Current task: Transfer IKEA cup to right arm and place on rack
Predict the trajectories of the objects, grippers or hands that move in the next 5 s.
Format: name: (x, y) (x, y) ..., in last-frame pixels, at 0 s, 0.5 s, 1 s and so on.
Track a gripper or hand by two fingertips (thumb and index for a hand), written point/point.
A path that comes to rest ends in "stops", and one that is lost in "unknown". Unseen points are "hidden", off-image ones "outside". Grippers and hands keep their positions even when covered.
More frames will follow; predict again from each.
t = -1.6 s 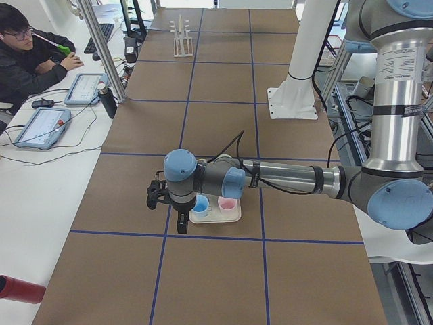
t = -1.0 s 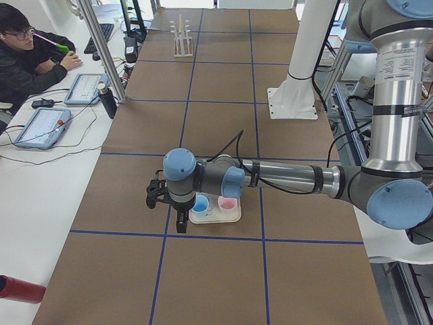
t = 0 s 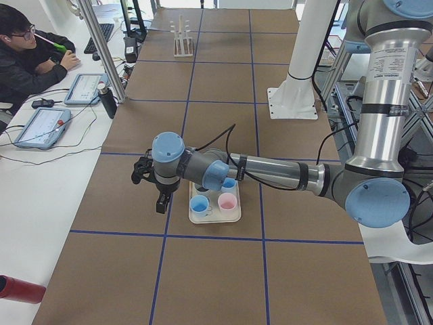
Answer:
light blue cup: (200, 206) (200, 206) (200, 206) (200, 206) (200, 206) (200, 206) (200, 206) (200, 206) (195, 208) (175, 201) (140, 185)
stick with green handle: (51, 43) (46, 40) (41, 37) (36, 34) stops
robot's left gripper: (164, 209)/(172, 187) (170, 211)/(180, 191) (184, 222)/(192, 201) (189, 222)/(196, 202) (192, 220)/(199, 202) (194, 218)/(200, 202) (196, 216)/(199, 207) (197, 216)/(200, 209) (196, 212)/(196, 211) (172, 218)/(172, 218) (140, 194)/(140, 194)
robot's right gripper: (203, 9)/(203, 3) (197, 12)/(195, 6) (194, 13)/(192, 8) (192, 13)/(190, 8) (192, 14)/(190, 9) (192, 15)/(190, 9) (191, 15)/(190, 10) (191, 15)/(190, 10) (191, 15)/(189, 9) (186, 13)/(186, 8) (179, 20)/(181, 14)

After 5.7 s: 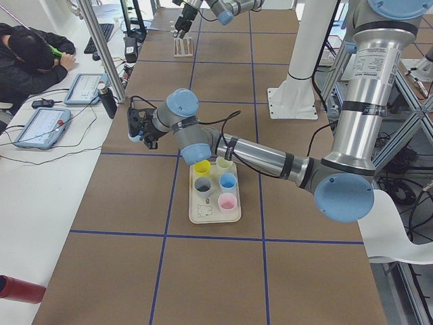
light blue cup: (136, 133) (153, 87) (172, 52) (178, 42) (179, 40) (180, 39) (182, 37) (185, 36) (188, 35) (188, 35) (181, 27)
stick with green handle: (34, 33) (34, 33) (34, 33) (30, 35) (24, 38) (18, 41) (15, 37) (14, 29) (12, 21) (5, 19) (16, 21)
hand on the right: (65, 54)/(75, 62) (65, 54)/(75, 62) (65, 54)/(75, 62) (53, 53)/(60, 58) (37, 50)/(39, 54) (21, 48)/(19, 49) (14, 40)/(10, 40) (13, 29)/(8, 27) (12, 19)/(7, 15) (10, 19)/(4, 15) (16, 19)/(11, 15)
hand on the left: (55, 61)/(58, 64) (55, 60)/(58, 64) (54, 57)/(58, 63) (46, 56)/(50, 63) (35, 56)/(40, 62) (24, 56)/(30, 62) (22, 66)/(27, 70) (24, 81)/(28, 85) (26, 95)/(28, 98) stops
robot's left gripper: (142, 139)/(142, 138) (162, 94)/(162, 93) (180, 58)/(180, 57) (184, 48)/(184, 48) (183, 48)/(183, 48) (185, 45)/(185, 45) (189, 42)/(189, 42) (193, 42)/(192, 42) (194, 40)/(194, 40) (195, 42)/(193, 40) (200, 46)/(191, 36)
robot's right gripper: (175, 38)/(181, 39) (177, 37)/(183, 44) (180, 30)/(184, 42) (180, 25)/(185, 39) (181, 22)/(186, 38) (181, 24)/(186, 40) (180, 26)/(185, 41) (179, 27)/(184, 42) (179, 27)/(184, 42) (178, 30)/(182, 40) (174, 27)/(178, 37)

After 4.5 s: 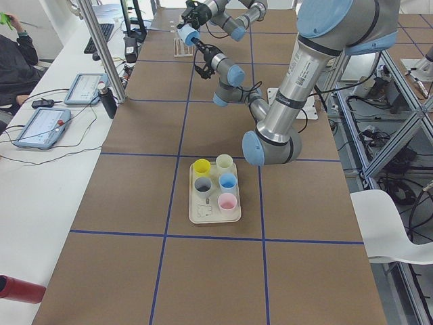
light blue cup: (188, 35) (181, 26) (174, 18) (167, 10) (175, 7) (186, 5) (189, 7) (190, 10) (190, 12) (189, 15) (187, 17)
stick with green handle: (4, 19) (17, 21) (29, 22) (42, 24) (44, 27) (46, 31) (43, 27) (39, 23) (30, 16) (27, 18) (31, 30)
hand on the right: (9, 19)/(4, 15) (16, 19)/(11, 15) (23, 20)/(18, 15) (29, 20)/(26, 16) (34, 22)/(33, 16) (39, 23)/(41, 18) (34, 21)/(34, 16) (28, 20)/(26, 14) (19, 20)/(14, 15) (17, 20)/(12, 15) (22, 20)/(22, 14)
robot's left gripper: (196, 42)/(193, 39) (200, 46)/(191, 36) (198, 46)/(190, 34) (193, 49)/(188, 33) (192, 50)/(189, 31) (196, 53)/(193, 33) (196, 56)/(194, 36) (197, 59)/(194, 40) (197, 60)/(194, 41) (197, 61)/(194, 42) (197, 64)/(194, 44)
robot's right gripper: (178, 30)/(182, 40) (173, 26)/(177, 37) (157, 12)/(161, 22) (158, 5)/(161, 9) (172, 5)/(173, 2) (180, 4)/outside (184, 3)/outside (185, 7)/(186, 2) (184, 9)/(186, 4) (183, 12)/(184, 6) (182, 13)/(183, 8)

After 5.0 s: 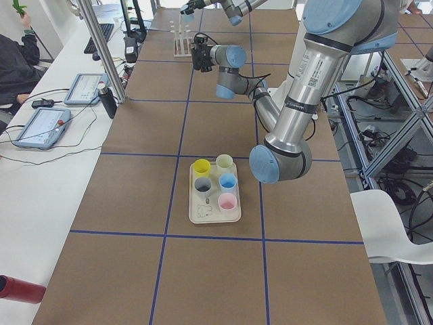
light blue cup: (187, 17) (188, 18) (189, 20) (188, 24) stops
stick with green handle: (31, 30) (30, 27) (30, 25) (15, 24) (10, 21) (10, 20) (11, 20) (12, 20) (13, 17) (13, 12) (18, 20)
hand on the right: (22, 20)/(22, 14) (21, 19)/(19, 13) (19, 19)/(15, 13) (11, 22)/(5, 17) (12, 22)/(6, 18) (12, 21)/(7, 17) (13, 21)/(7, 17) stops
robot's left gripper: (197, 64)/(194, 44) (197, 64)/(194, 45) (197, 64)/(194, 45) (197, 64)/(194, 45) (198, 64)/(196, 44) (197, 94)/(199, 74) (200, 131)/(207, 112) (200, 158)/(210, 142) (198, 175)/(210, 161) (192, 188)/(205, 174) (187, 196)/(200, 182)
robot's right gripper: (182, 13)/(183, 8) (182, 15)/(184, 10) (183, 16)/(184, 11) (184, 16)/(185, 9) (184, 14)/(185, 8) (186, 11)/(187, 7) (188, 12)/(189, 11) (187, 11)/(189, 13) (189, 16)/(191, 19) (189, 19)/(191, 23) (187, 20)/(190, 24)

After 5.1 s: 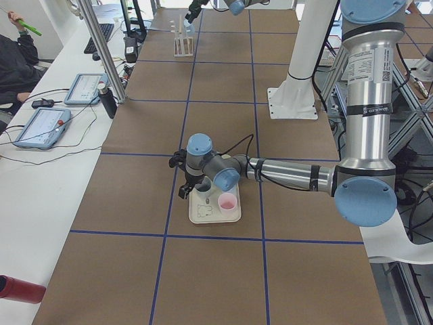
grey cup: (203, 188) (203, 188) (203, 188) (203, 188) (203, 188) (203, 188) (205, 188) (206, 188) (199, 186) (178, 174) (159, 137)
robot's left gripper: (186, 197)/(199, 183) (184, 197)/(198, 184) (185, 198)/(198, 185) (187, 200)/(199, 188) (190, 199)/(199, 190) (193, 196)/(199, 191) (195, 195)/(199, 191) (199, 192)/(200, 191) (197, 190)/(197, 189) (173, 178)/(173, 177) (157, 143)/(157, 142)

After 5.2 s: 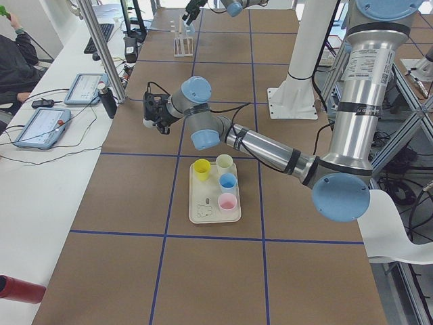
grey cup: (150, 120) (159, 95) (168, 71) (171, 61) (171, 57) (177, 53) (182, 50) (186, 48) (189, 46) stops
stick with green handle: (23, 32) (17, 27) (11, 22) (13, 20) (18, 18) (20, 22) (20, 22) (20, 22) (19, 22) stops
hand on the right: (12, 20)/(9, 14) (13, 20)/(8, 15) (14, 20)/(8, 15) (19, 21)/(13, 16) (25, 22)/(20, 16) (21, 21)/(17, 17) stops
robot's left gripper: (155, 126)/(155, 125) (163, 101)/(163, 100) (176, 77)/(175, 76) (180, 65)/(179, 64) (179, 64)/(179, 63) (185, 59)/(184, 59) (191, 57)/(190, 56) (194, 54)/(193, 54) (197, 54)/(196, 54) (198, 53)/(197, 52) (200, 52)/(199, 52)
robot's right gripper: (184, 21)/(188, 26) (184, 21)/(189, 26) (186, 22)/(191, 30) (184, 26)/(190, 37) (187, 34)/(192, 47) (185, 35)/(189, 48) stops

